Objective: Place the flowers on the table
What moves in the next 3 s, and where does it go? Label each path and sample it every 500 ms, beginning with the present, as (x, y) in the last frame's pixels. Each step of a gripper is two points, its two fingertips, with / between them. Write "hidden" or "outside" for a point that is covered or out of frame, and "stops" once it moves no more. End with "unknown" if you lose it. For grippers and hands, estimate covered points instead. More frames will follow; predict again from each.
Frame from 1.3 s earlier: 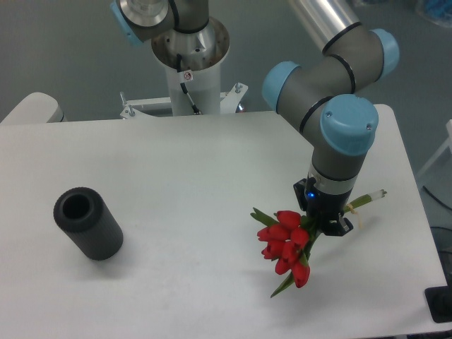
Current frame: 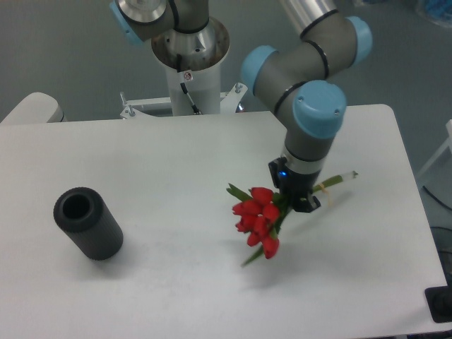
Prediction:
red tulip bouquet: (275, 212) (236, 185) (209, 177) (197, 176) (197, 181) stops
black robot gripper: (304, 208)/(290, 196) (261, 184)/(249, 173) (230, 177)/(221, 167) (224, 179)/(215, 166) (239, 187)/(229, 170) (284, 205)/(266, 183) (324, 229)/(301, 202)

